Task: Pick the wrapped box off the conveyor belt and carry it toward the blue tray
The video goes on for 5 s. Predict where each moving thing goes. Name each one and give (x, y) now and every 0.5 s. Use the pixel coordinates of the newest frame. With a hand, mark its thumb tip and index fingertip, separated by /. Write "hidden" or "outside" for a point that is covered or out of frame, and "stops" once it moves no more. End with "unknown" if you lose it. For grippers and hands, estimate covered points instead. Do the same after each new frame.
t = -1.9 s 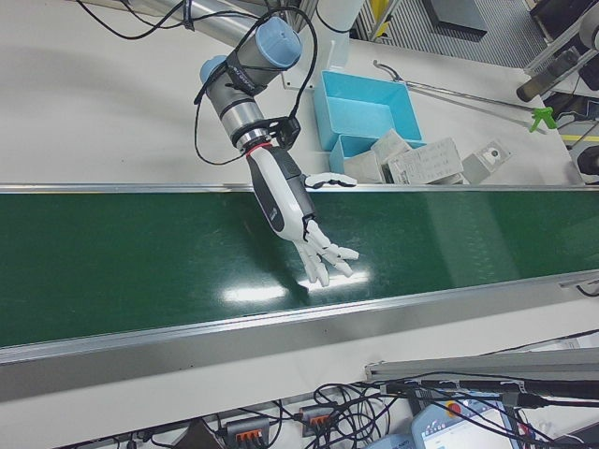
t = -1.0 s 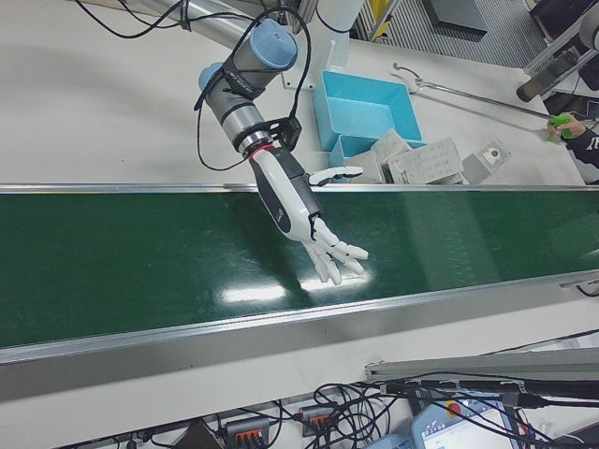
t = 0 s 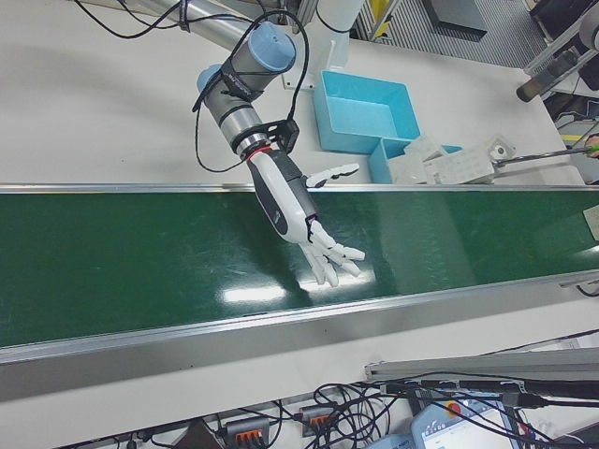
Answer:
wrapped white box: (595, 222) (594, 220) (593, 219) (589, 218) (585, 217) (581, 216) (573, 216) (565, 216) (556, 216) (547, 216) (538, 217)
blue plastic tray: (367, 113) (367, 113) (367, 113) (367, 115) (367, 117) (367, 118) (370, 133) (374, 150) (378, 166) stops
blue plastic tray: (419, 170) (455, 169) (491, 169) (498, 168) stops
reacher tool with green handle: (546, 155) (560, 138) (575, 121) (544, 111) (502, 104) (461, 96) (454, 98) (455, 102) (455, 106) (451, 106) (448, 106)
small white carton: (459, 169) (496, 168) (533, 168) (540, 167) stops
small white carton: (407, 172) (447, 170) (487, 167) (494, 166) stops
small white carton: (427, 157) (469, 161) (512, 166) (519, 166) stops
small white carton: (492, 157) (508, 155) (524, 152) (527, 152) stops
human hand: (591, 147)/(587, 153) outside outside outside outside (541, 110)/(533, 120) (542, 107)/(535, 117) (543, 102)/(537, 113) (545, 99)/(540, 111) (554, 121)/(552, 132) (563, 143)/(564, 154)

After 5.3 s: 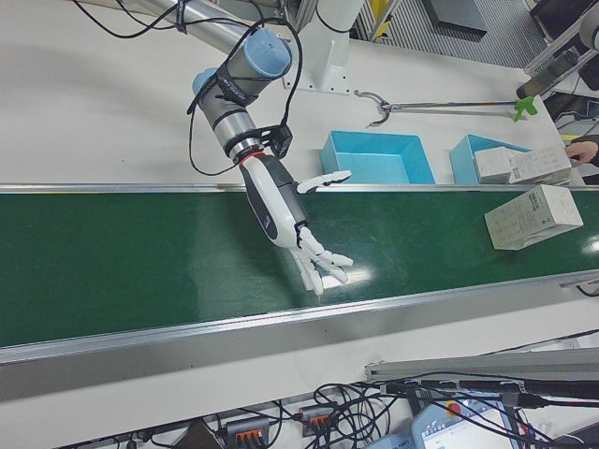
wrapped white box: (533, 217) (521, 218) (509, 218) (498, 219) (485, 219) (473, 220) (460, 220) (446, 220) (432, 221) (417, 221) (401, 221)
blue plastic tray: (498, 168) (513, 155) (527, 141) (542, 127) (525, 121) (508, 115) (491, 110) (480, 116) (468, 123) (459, 128) (459, 129)
reacher tool with green handle: (446, 106) (446, 106) (446, 106) (446, 106) (446, 106) (446, 106) (447, 105) (465, 94) (482, 82) (506, 77) (548, 93)
small white carton: (540, 167) (546, 169) (552, 171) (558, 172) (566, 175) (573, 178) (580, 181) stops
small white carton: (494, 166) (498, 162) (501, 157) (504, 152) (498, 151) (492, 150) stops
small white carton: (519, 166) (524, 167) (528, 168) (532, 168) (532, 170) stops
human hand: (568, 154)/(571, 166) (576, 147)/(579, 158) (583, 141)/(588, 150) (590, 133)/(596, 142) (568, 119)/(570, 123) (546, 104)/(544, 104) (526, 90)/(520, 85) (549, 87)/(542, 86) (572, 84)/(564, 87) (589, 82)/(580, 88) outside

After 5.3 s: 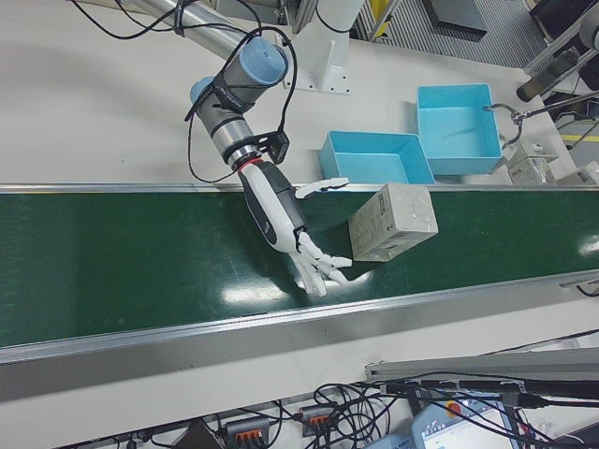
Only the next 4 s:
wrapped white box: (393, 222) (376, 222) (372, 216) (377, 205) (381, 194) (434, 148) (457, 119) (474, 101) (483, 97)
blue plastic tray: (459, 129) (463, 126) (450, 118) (427, 108) (405, 97) (397, 98) (397, 102) stops
reacher tool with green handle: (571, 102) (570, 115) (554, 118) (528, 115) (502, 111) (493, 113) (503, 98) (504, 95) (496, 104)
white robot hand: (348, 181)/(352, 263) (354, 185)/(351, 263) (356, 184)/(359, 253) (354, 178)/(371, 236) (352, 173)/(383, 219) (403, 136)/(438, 174) (426, 111)/(462, 144) (441, 96)/(480, 126) (449, 92)/(490, 121)
human hand: outside outside outside outside (592, 99)/(586, 112) (589, 102)/(581, 118) (593, 100)/(588, 112) (589, 94)/(585, 105) (582, 89)/(575, 103)

